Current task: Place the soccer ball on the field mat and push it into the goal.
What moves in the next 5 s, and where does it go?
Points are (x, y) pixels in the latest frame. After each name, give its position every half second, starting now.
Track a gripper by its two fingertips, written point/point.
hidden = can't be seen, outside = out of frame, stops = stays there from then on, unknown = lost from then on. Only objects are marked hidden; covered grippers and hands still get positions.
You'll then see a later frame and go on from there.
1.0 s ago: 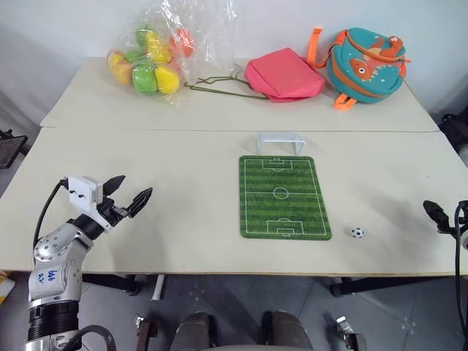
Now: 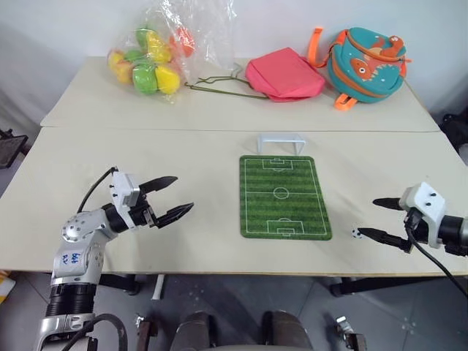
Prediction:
small black and white soccer ball: (357, 233) (356, 233) (355, 234) (351, 222) (295, 214) (284, 221) (283, 226) (283, 223) (285, 221) (284, 210) (276, 157)
left gripper: (178, 178)/(194, 203) (181, 185)/(196, 211) (181, 188)/(196, 215) (186, 190)/(197, 220) (195, 203)/(201, 238) (185, 207)/(193, 241) (183, 207)/(192, 241) (184, 202)/(192, 237) (185, 202)/(193, 236) (186, 200)/(194, 235) (184, 196)/(192, 230)
right gripper: (372, 202)/(358, 230) (361, 211)/(351, 235) (352, 220)/(346, 241) (342, 216)/(340, 227) (287, 209)/(287, 220) (276, 215)/(278, 228) (274, 214)/(277, 234) (275, 212)/(278, 232) (282, 216)/(284, 225) (280, 217)/(280, 221) (291, 151)/(291, 154)

